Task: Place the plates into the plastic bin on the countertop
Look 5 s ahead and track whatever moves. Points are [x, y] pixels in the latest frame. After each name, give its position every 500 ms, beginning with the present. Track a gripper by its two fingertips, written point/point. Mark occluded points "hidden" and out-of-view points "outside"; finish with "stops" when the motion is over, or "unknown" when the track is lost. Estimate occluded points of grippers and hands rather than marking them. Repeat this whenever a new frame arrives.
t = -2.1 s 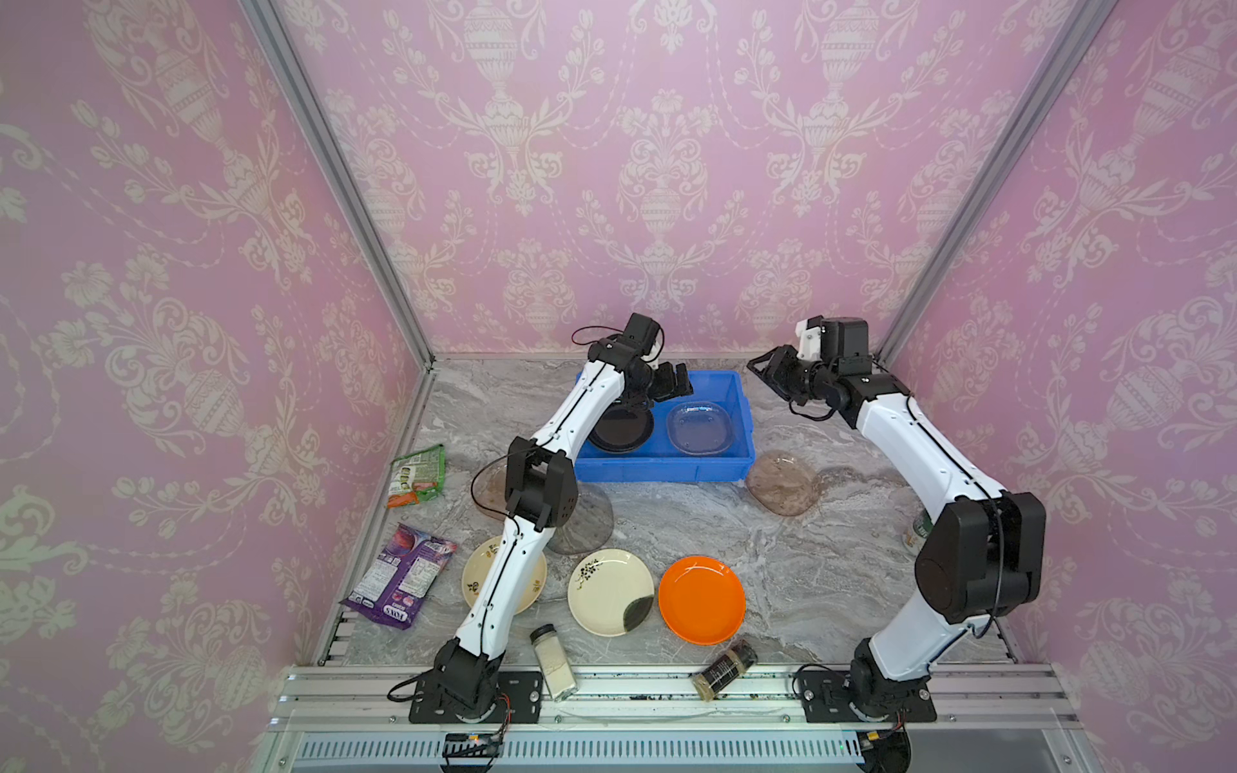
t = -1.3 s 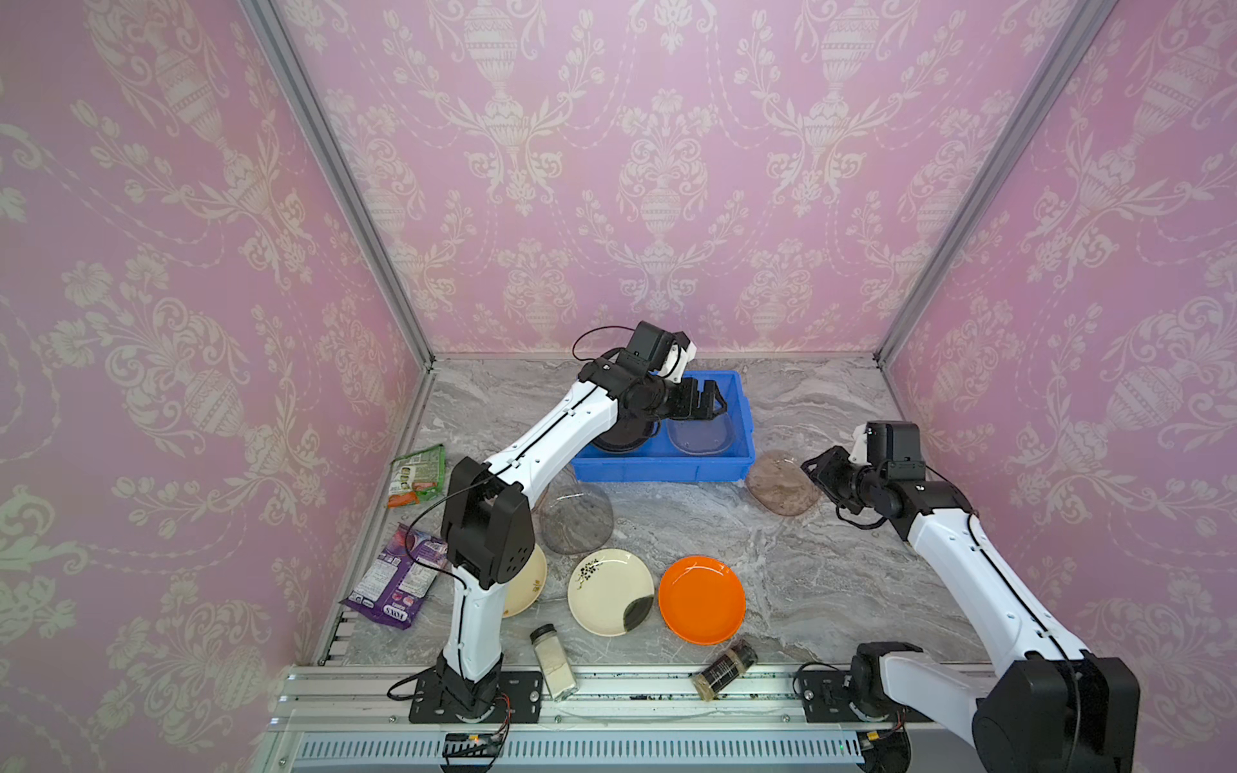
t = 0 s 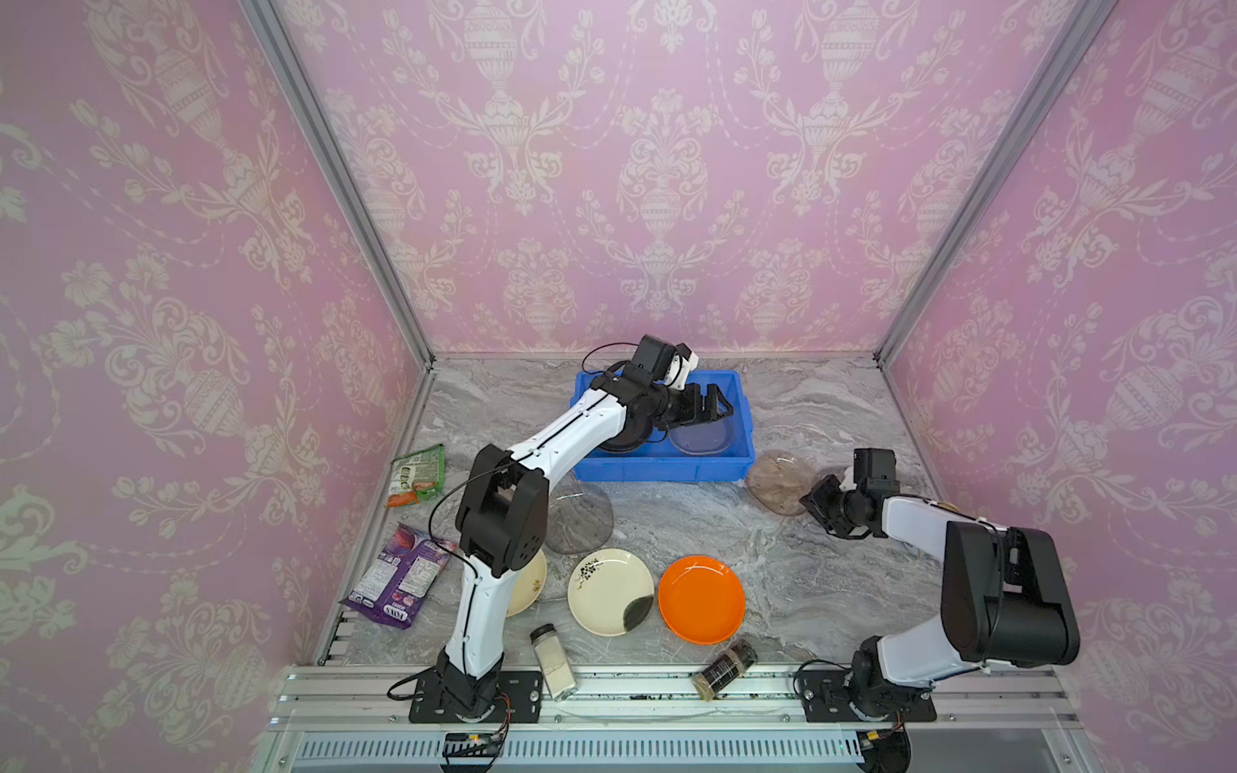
pinkish translucent plate: [783, 483] [794, 478] [830, 432] [782, 403] [739, 400] [718, 399] [706, 399] [698, 399] [695, 406] [698, 423] [703, 422]
robot's left gripper: [694, 419]/[731, 412] [691, 420]/[729, 412] [689, 414]/[726, 408] [664, 404]/[701, 399] [655, 396]/[688, 393] [654, 392]/[675, 388] [651, 390]/[673, 386] [665, 385]/[666, 385] [662, 397]/[663, 397] [661, 421]/[662, 421] [672, 418]/[673, 418]
robot's right gripper: [802, 500]/[807, 508] [811, 499]/[811, 499] [867, 454]/[868, 455] [809, 412]/[810, 413] [763, 407]/[764, 408] [742, 403]/[742, 403] [741, 408]/[742, 409] [724, 403]/[725, 403] [739, 396]/[752, 404] [774, 395]/[786, 405] [773, 400]/[786, 410]

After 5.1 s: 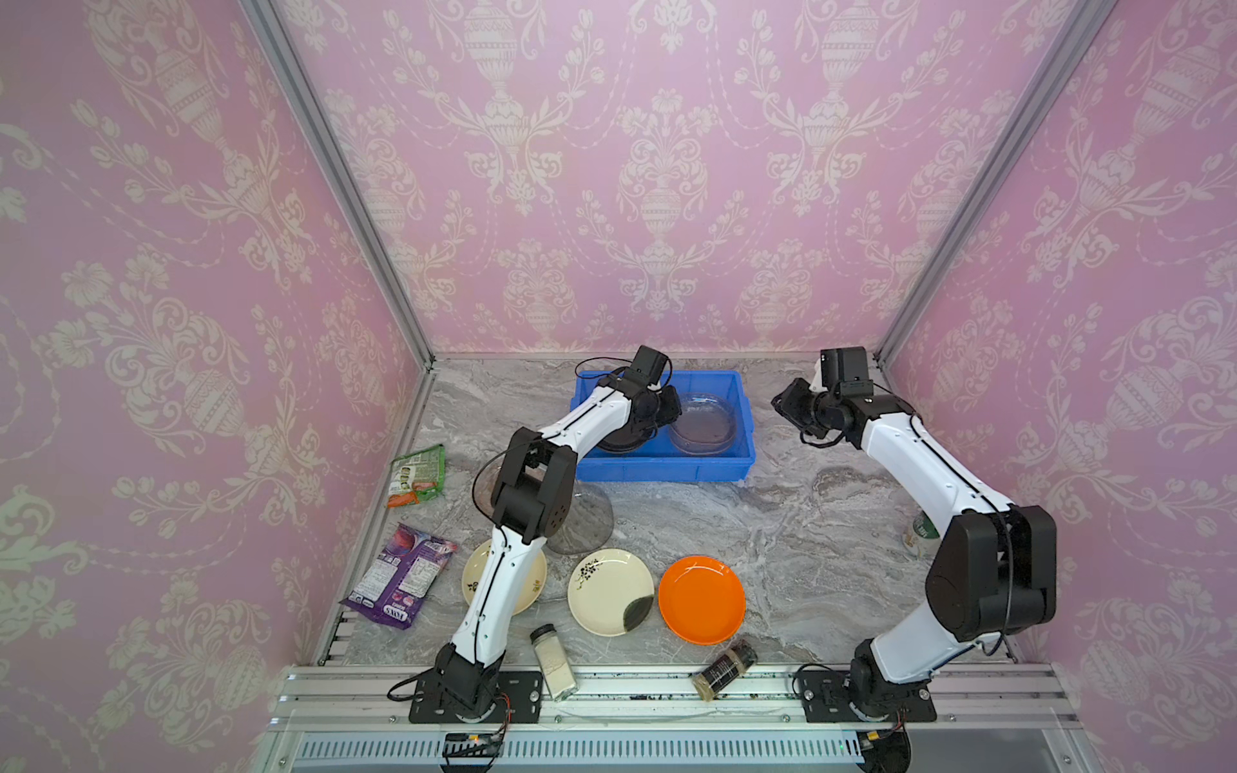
robot's left gripper: [671, 416]/[676, 414] [660, 419]/[683, 411] [669, 413]/[683, 409] [669, 423]/[679, 420] [682, 394]/[701, 390] [681, 379]/[724, 379] [658, 423]/[701, 428] [654, 474]/[693, 476] [661, 479]/[697, 478] stops
robot's right gripper: [775, 401]/[787, 410] [776, 402]/[788, 411] [775, 402]/[787, 412] [775, 402]/[787, 411] [772, 412]/[782, 420] [777, 454]/[787, 461] [756, 501]/[765, 507] [749, 545]/[760, 552] [741, 591]/[752, 600] [735, 595]/[742, 602] [733, 595]/[734, 596]

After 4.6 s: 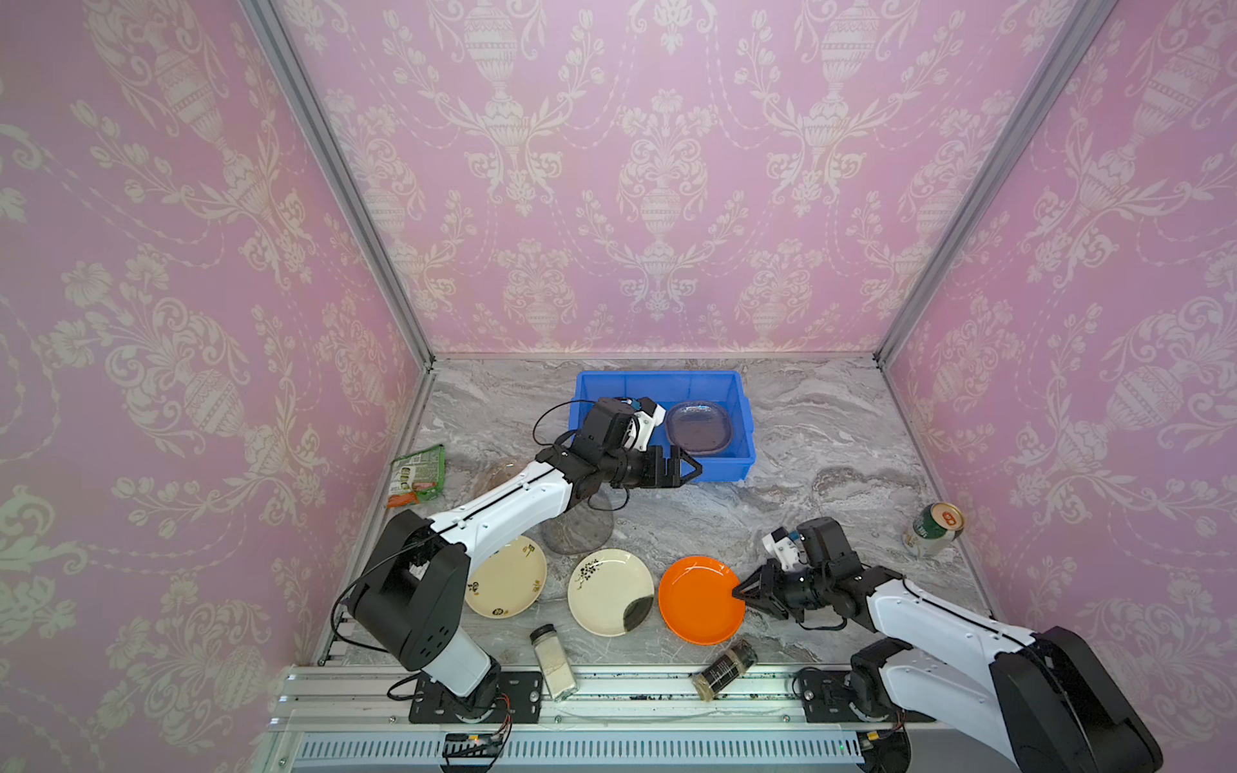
orange plate: [702, 599] [700, 587] [700, 530] [677, 428] [651, 402] [630, 417] stops
robot's left gripper: [666, 473]/[700, 471] [669, 469]/[704, 466] [652, 414]/[688, 408] [590, 364]/[627, 350] [592, 383]/[627, 367] [592, 388]/[626, 373] [591, 397]/[625, 381] [590, 400]/[624, 385] [590, 400]/[625, 384] [595, 401]/[630, 388] [607, 421]/[643, 413]
robot's right gripper: [733, 594]/[740, 600] [733, 595]/[734, 595] [737, 537]/[738, 537] [713, 427]/[714, 427] [682, 406]/[683, 406] [660, 419]/[661, 419] [647, 414]/[657, 420] [646, 412]/[654, 417] [641, 417]/[647, 420] [665, 430]/[673, 433] [667, 546]/[677, 548]

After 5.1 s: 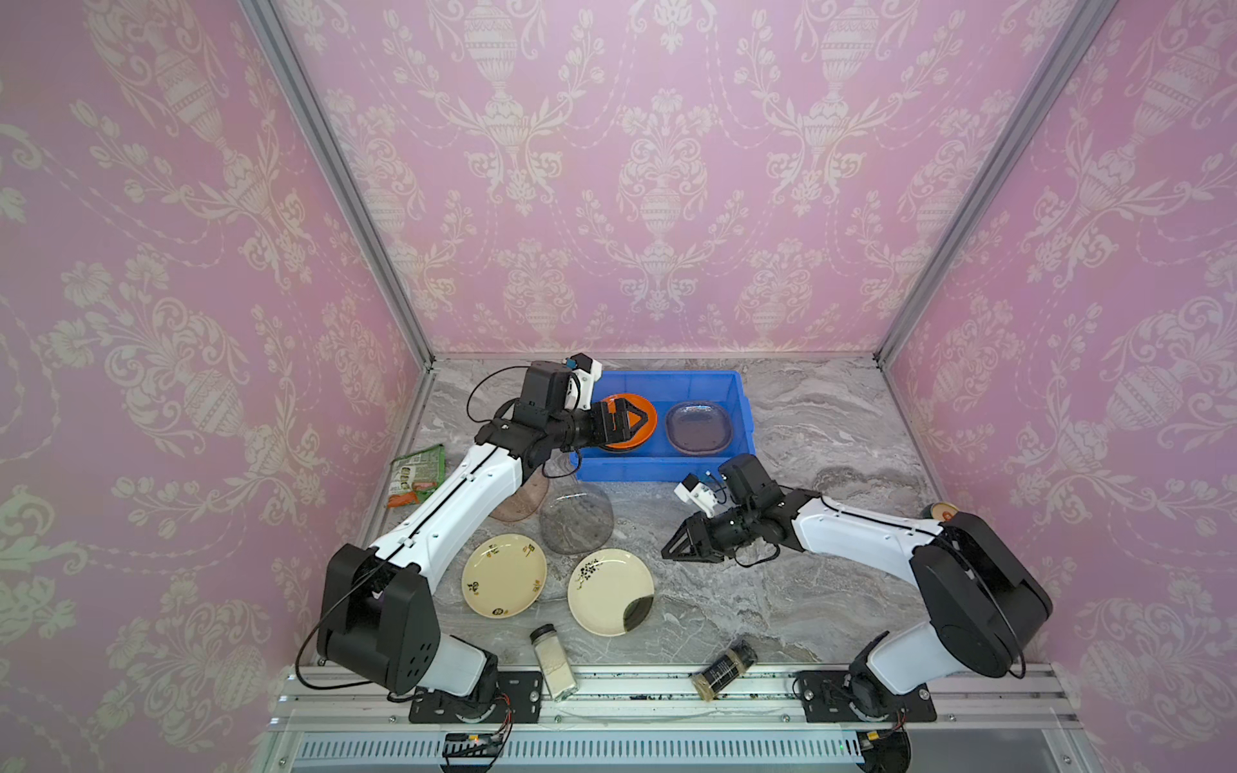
cream plate with dark patch: [611, 591] [611, 591] [611, 591] [604, 593] [604, 593] [612, 589] [636, 543] [638, 426] [630, 422] stops
robot's left gripper: [609, 426]/[645, 419] [607, 442]/[644, 434] [607, 441]/[644, 434] [606, 446]/[643, 439] [606, 448]/[642, 440] [605, 446]/[642, 439] [601, 429]/[638, 421] [581, 386]/[619, 378] [588, 394]/[623, 385] stops
robot's right gripper: [662, 555]/[672, 557] [649, 579]/[657, 582] [640, 576]/[647, 579] [637, 578]/[641, 580] [639, 580]/[640, 580] [651, 582]/[652, 582] [679, 532]/[680, 532] [676, 421]/[677, 421] [663, 412]/[664, 412] [655, 415]/[664, 420] [658, 409]/[661, 410]

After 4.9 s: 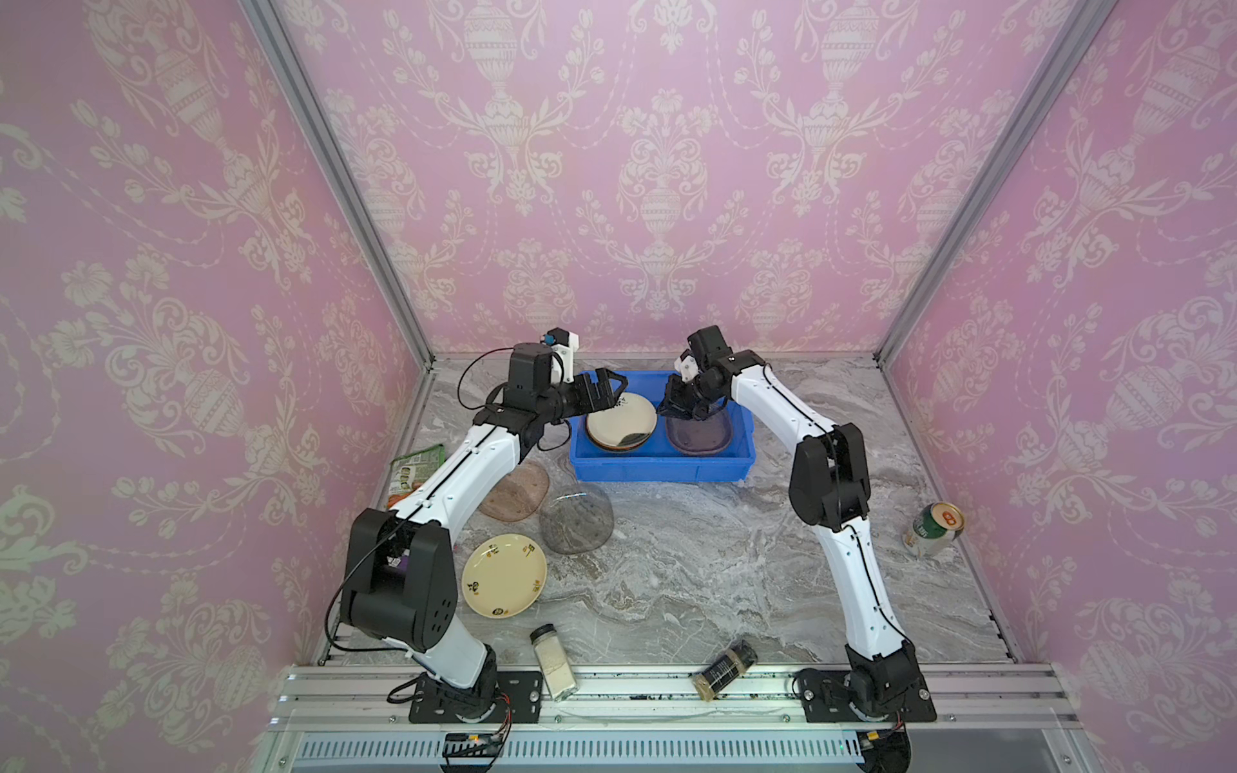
gray translucent plate: [576, 520] [576, 520] [576, 520] [576, 520] [576, 520] [576, 520] [576, 520] [576, 520] [577, 521] [582, 524] [621, 490]
robot's left gripper: [590, 391]/[626, 382] [590, 392]/[626, 383] [590, 393]/[626, 384] [588, 409]/[623, 400] [582, 425]/[617, 415] stops
robot's right gripper: [658, 411]/[661, 412] [654, 419]/[656, 420] [652, 420]/[656, 422] [657, 411]/[662, 415] [623, 485]/[633, 491] [614, 516]/[624, 521] [609, 528]/[619, 533] [602, 529]/[610, 534] [605, 531]/[608, 533] [614, 533]/[614, 533] [662, 496]/[662, 496]

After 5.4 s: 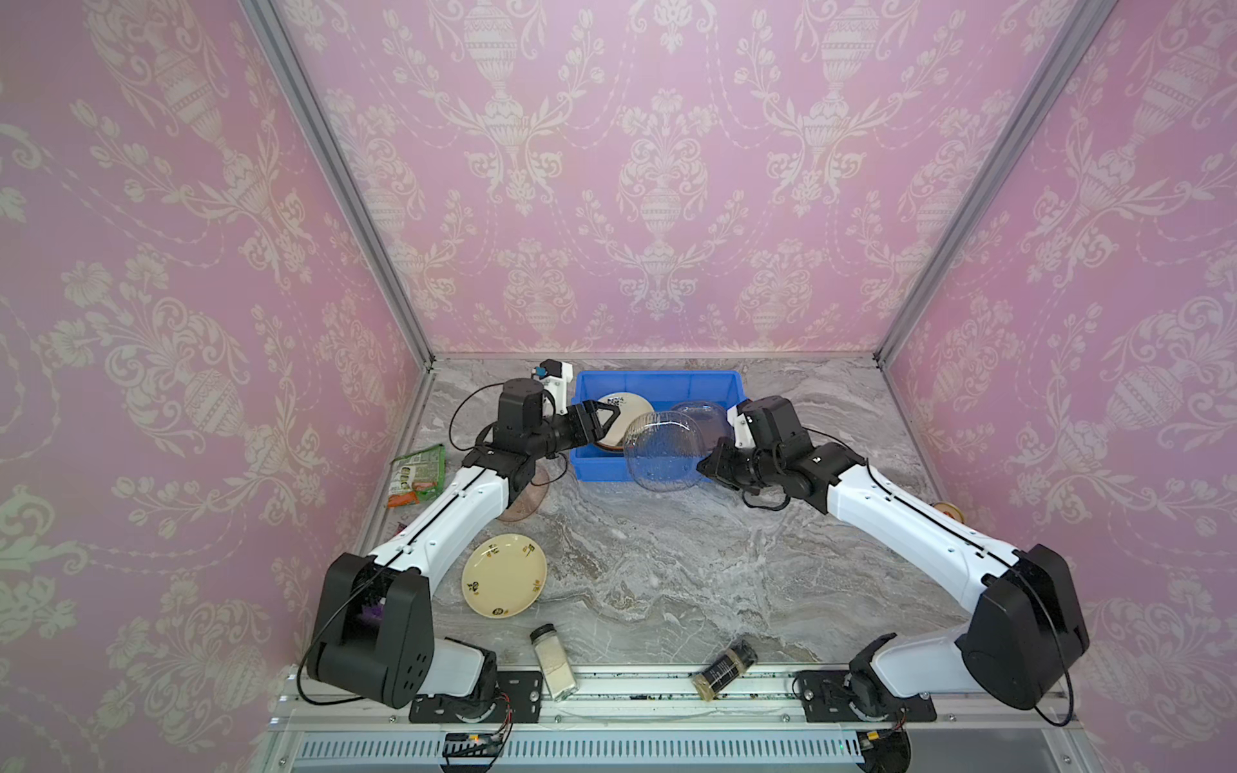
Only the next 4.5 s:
gray translucent plate: [663, 450] [667, 438] [670, 423] [674, 417] [684, 410] [696, 418] stops
robot's left gripper: [599, 418]/[619, 412] [625, 429]/[641, 423] [638, 418]/[641, 416] [644, 416]/[645, 416] [657, 399]/[659, 399] [666, 412]/[668, 411] [672, 413]/[674, 412] [665, 414]/[684, 406] [665, 408]/[684, 402] [674, 429]/[692, 425]
robot's right gripper: [698, 467]/[699, 467] [699, 452]/[699, 452] [698, 437]/[699, 437] [702, 420]/[718, 429] [758, 392]/[772, 404] [752, 387]/[765, 399] stops

